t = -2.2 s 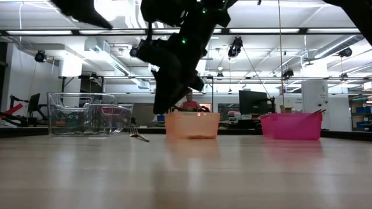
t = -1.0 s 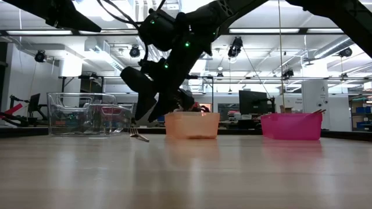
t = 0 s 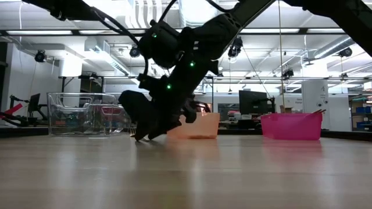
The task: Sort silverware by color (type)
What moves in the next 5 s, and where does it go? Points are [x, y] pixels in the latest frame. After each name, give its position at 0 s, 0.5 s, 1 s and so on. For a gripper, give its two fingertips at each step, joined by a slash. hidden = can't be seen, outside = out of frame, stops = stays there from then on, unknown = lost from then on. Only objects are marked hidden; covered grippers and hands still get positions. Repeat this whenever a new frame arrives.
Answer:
gold fork: [139, 136] [139, 136] [139, 136] [149, 137] [166, 138] [191, 139] [197, 140] [198, 140] [198, 140] [197, 140] [214, 123]
robot's right gripper: [137, 138]/[149, 137] [145, 138]/[156, 136] [141, 131]/[153, 130] [148, 143]/[151, 143] [186, 143]/[187, 143] [247, 148]/[248, 145] [235, 125]/[235, 123] [169, 105]/[171, 102] [189, 142]/[193, 138] [197, 157]/[198, 156] [199, 114]/[199, 114]

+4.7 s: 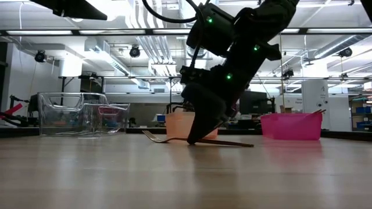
gold fork: [196, 140] [225, 112] [253, 85] [282, 85] [304, 86] [302, 92] [300, 99] [297, 104] [295, 107] [294, 108] [294, 110]
robot's left gripper: [106, 17]/[106, 17] [109, 10]/[109, 10] [115, 5]/[115, 5] [122, 3]/[122, 3] [120, 9]/[120, 9] [123, 23]/[123, 23] [123, 32]/[123, 32] stops
robot's right gripper: [194, 150]/[194, 149] [211, 95]/[211, 95] [240, 89]/[241, 89] [277, 86]/[277, 85] [301, 93]/[302, 93] [293, 103]/[294, 103] [292, 111]/[292, 111] [288, 112]/[289, 112] [288, 112]/[289, 112] [288, 116]/[288, 116] [288, 116]/[288, 116]

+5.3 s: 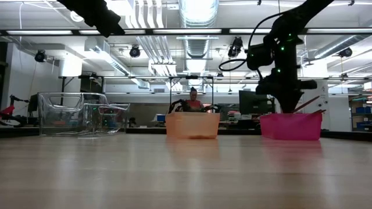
gold fork: [294, 111] [294, 112] [294, 113] [294, 114] [296, 118] stops
robot's right gripper: [288, 117]/[289, 117] [288, 120]/[289, 120] [287, 121]/[288, 121] [286, 121]/[288, 121] [283, 119]/[288, 118] [278, 110]/[281, 109] [276, 115]/[279, 114] [273, 123]/[277, 122] [273, 124]/[277, 123] [274, 127]/[278, 127] [273, 127]/[277, 127]

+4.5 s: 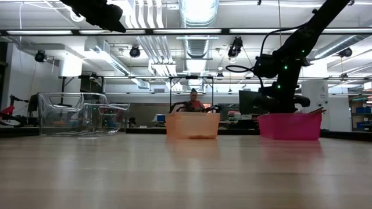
gold fork: hidden hidden hidden hidden hidden hidden [282, 118] [281, 110] [280, 105] [280, 98] [278, 92]
robot's right gripper: [274, 127]/[278, 127] [273, 127]/[277, 127] [274, 131]/[279, 131] [275, 131]/[277, 131] [275, 128]/[276, 128] [275, 116]/[275, 116] [276, 107]/[276, 108] [277, 96]/[277, 96] [278, 90]/[278, 90] [279, 81]/[279, 81] [279, 75]/[279, 75]

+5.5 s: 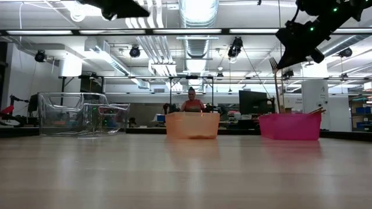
gold fork: [277, 86] [262, 62] [258, 49] [259, 45] [259, 45] [256, 49] [251, 55] [251, 55] [250, 54] [252, 53] [255, 54]
robot's left gripper: [147, 17]/[147, 17] [183, 7]/[183, 7] [229, 34]/[230, 32] [258, 44]/[258, 37] [262, 40]/[262, 40] [263, 39]/[263, 39] [252, 51]/[252, 51] [252, 50]/[252, 50] [251, 50]/[251, 50] [250, 51]/[252, 50] [248, 49]/[256, 45]
robot's right gripper: [278, 69]/[278, 69] [266, 47]/[266, 47] [261, 31]/[261, 31] [261, 30]/[261, 30] [261, 30]/[261, 30] [260, 30]/[261, 35] [258, 43]/[261, 48] [247, 44]/[250, 48] [243, 49]/[243, 50] [244, 49]/[244, 49] [246, 46]/[247, 46]

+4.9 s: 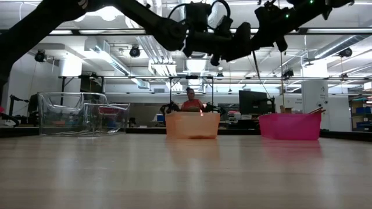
gold fork: [253, 52] [260, 60] [269, 76] [288, 83] [296, 93] [296, 105] [291, 109] [292, 112] [292, 114] [293, 115] [293, 117]
robot's left gripper: [250, 51]/[257, 46] [233, 47]/[240, 44] [186, 15]/[190, 7] [168, 8]/outside [168, 10]/[172, 2] stops
robot's right gripper: [246, 47]/[246, 48] [251, 51]/[251, 51] [261, 79]/[261, 80] [280, 90]/[281, 90] [288, 103]/[288, 103] [289, 114]/[289, 114] [283, 118]/[284, 118] [283, 120]/[283, 120] [281, 120]/[281, 120] stops

